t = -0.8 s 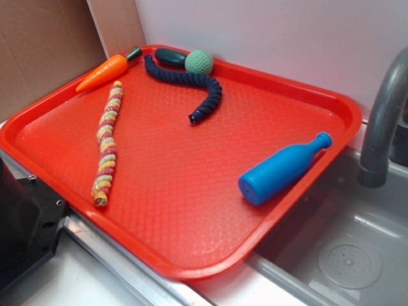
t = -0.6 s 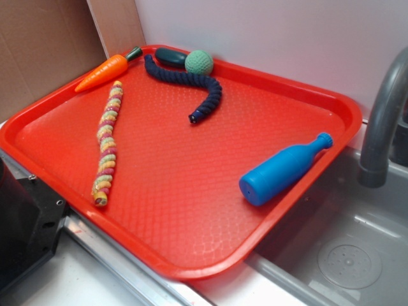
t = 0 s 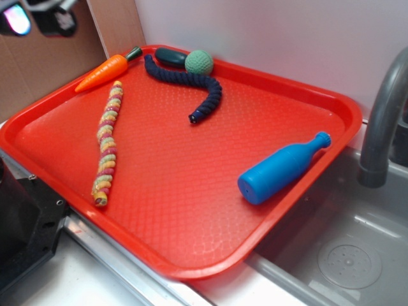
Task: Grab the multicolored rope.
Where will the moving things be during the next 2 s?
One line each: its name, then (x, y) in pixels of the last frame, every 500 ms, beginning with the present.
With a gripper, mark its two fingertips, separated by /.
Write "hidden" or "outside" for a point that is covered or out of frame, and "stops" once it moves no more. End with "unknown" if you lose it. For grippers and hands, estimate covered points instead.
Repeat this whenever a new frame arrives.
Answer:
multicolored twisted rope: (107, 144) (107, 144) (107, 144) (99, 144) (76, 146)
black robot gripper: (20, 34)/(51, 36) (43, 81)/(82, 83) (64, 122)/(105, 126) (83, 133)/(102, 135) (68, 115)/(81, 119)

